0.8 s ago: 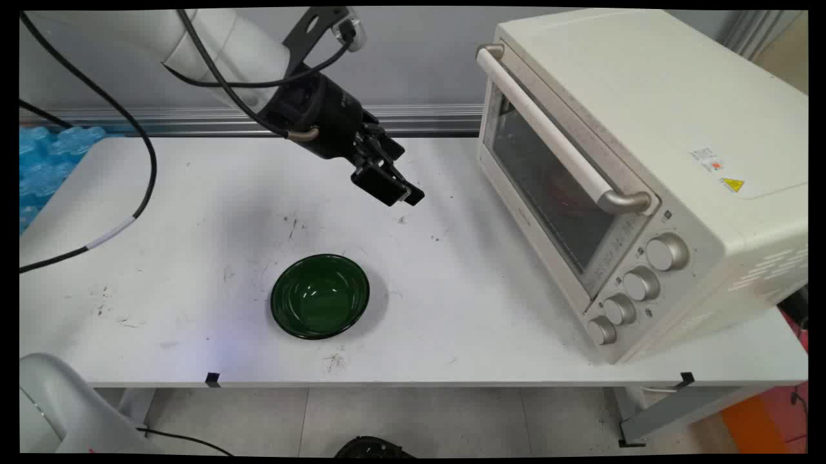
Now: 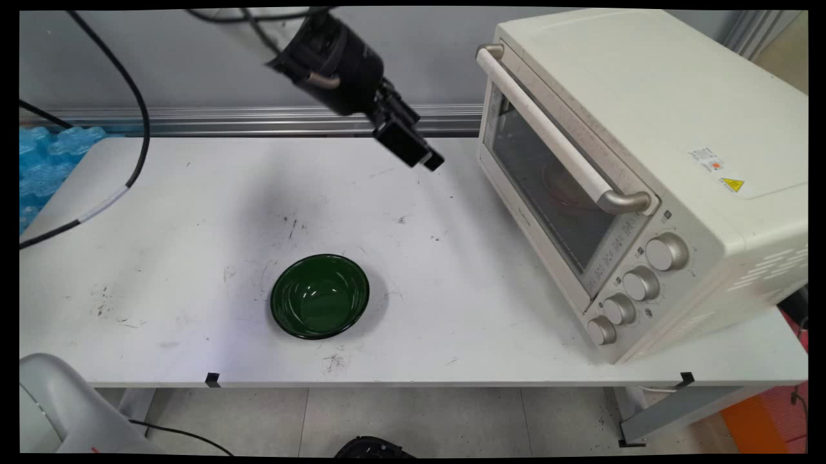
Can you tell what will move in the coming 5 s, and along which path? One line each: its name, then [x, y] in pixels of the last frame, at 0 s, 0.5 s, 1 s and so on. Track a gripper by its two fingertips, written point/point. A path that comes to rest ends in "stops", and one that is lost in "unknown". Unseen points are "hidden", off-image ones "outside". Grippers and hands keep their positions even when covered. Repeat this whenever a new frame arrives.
toaster oven glass door: [550, 174] [550, 174] [550, 174] [550, 174] [550, 174] [550, 174] [550, 174] [549, 174] [542, 179] [530, 187] [518, 195]
black robot gripper: [438, 164]/[418, 121] [471, 130]/[456, 101] [505, 95]/[494, 81] [533, 84]/[525, 75] [555, 88]/[549, 79] [545, 89]/[540, 81] [545, 99]/[539, 91] [545, 108]/[540, 100] [533, 120]/[528, 112] [511, 139]/[506, 131] [489, 158]/[484, 150]

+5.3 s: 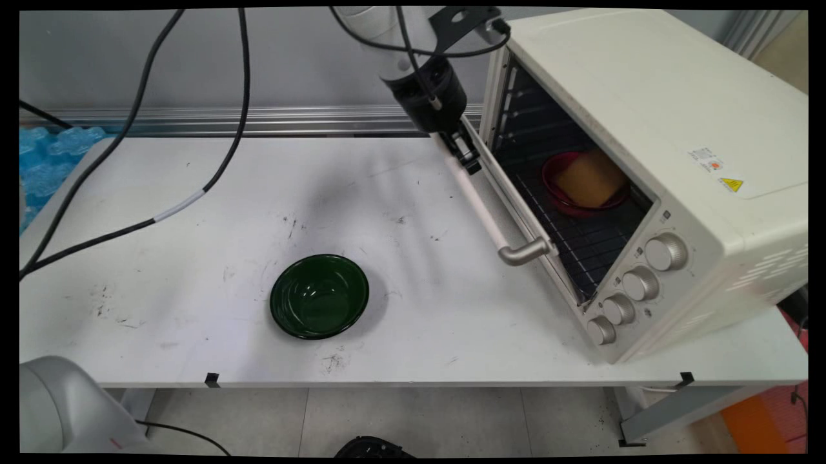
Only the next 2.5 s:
toaster oven glass door: [510, 200] [498, 209] [486, 218] [478, 224] [473, 229] [470, 232]
black robot gripper: [475, 170]/[470, 162] [456, 188]/[450, 181] [441, 206]/[435, 198] [429, 221]/[423, 213] [421, 230]/[414, 222] [413, 235]/[407, 227]

